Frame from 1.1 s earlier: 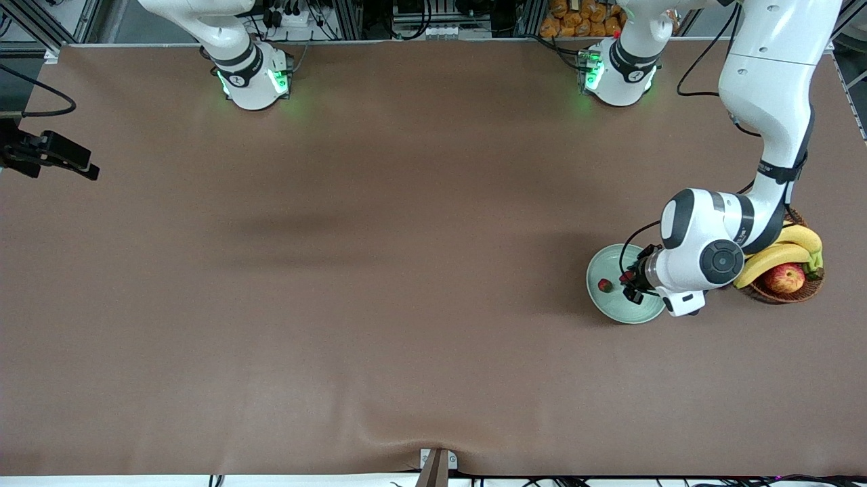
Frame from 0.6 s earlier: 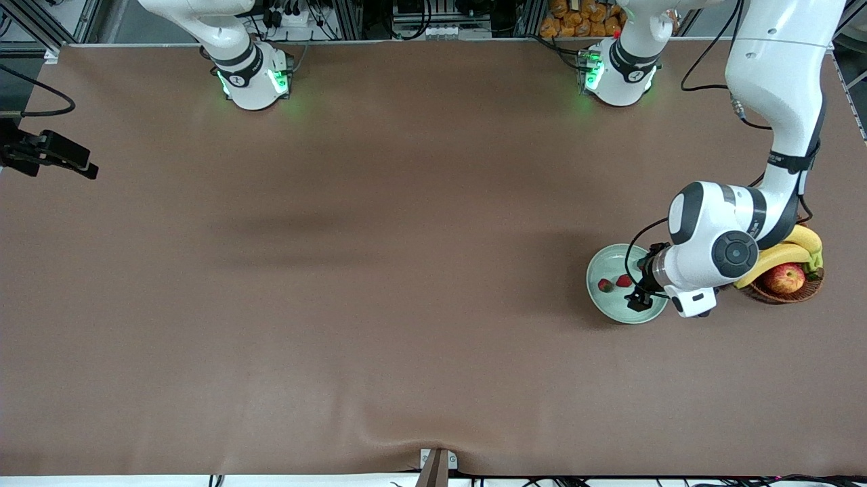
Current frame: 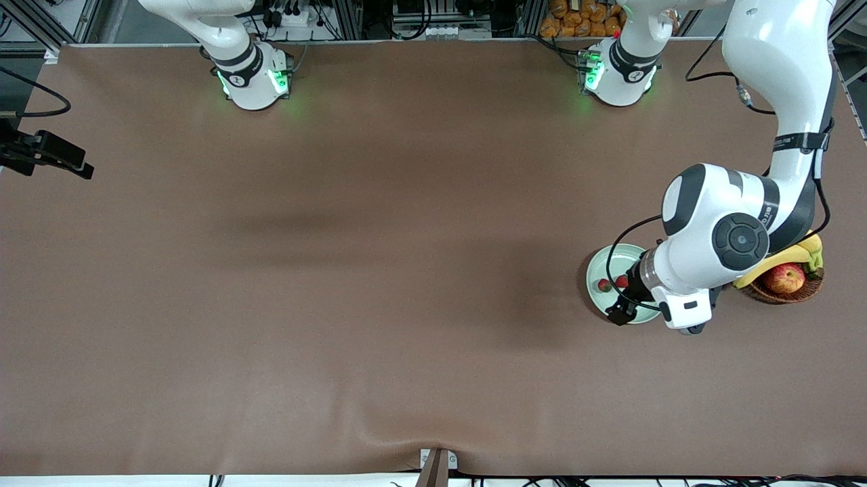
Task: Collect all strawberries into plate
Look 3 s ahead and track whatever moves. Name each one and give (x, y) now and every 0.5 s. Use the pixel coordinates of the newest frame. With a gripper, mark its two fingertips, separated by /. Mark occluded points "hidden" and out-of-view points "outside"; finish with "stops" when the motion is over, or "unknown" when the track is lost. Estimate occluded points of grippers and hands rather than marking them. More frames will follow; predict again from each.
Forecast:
robot's left gripper: (611, 312)/(629, 276) (632, 304)/(661, 273) (678, 273)/(730, 260) (711, 217)/(771, 211) (733, 182)/(791, 176) (735, 153)/(794, 145) (735, 145)/(796, 138)

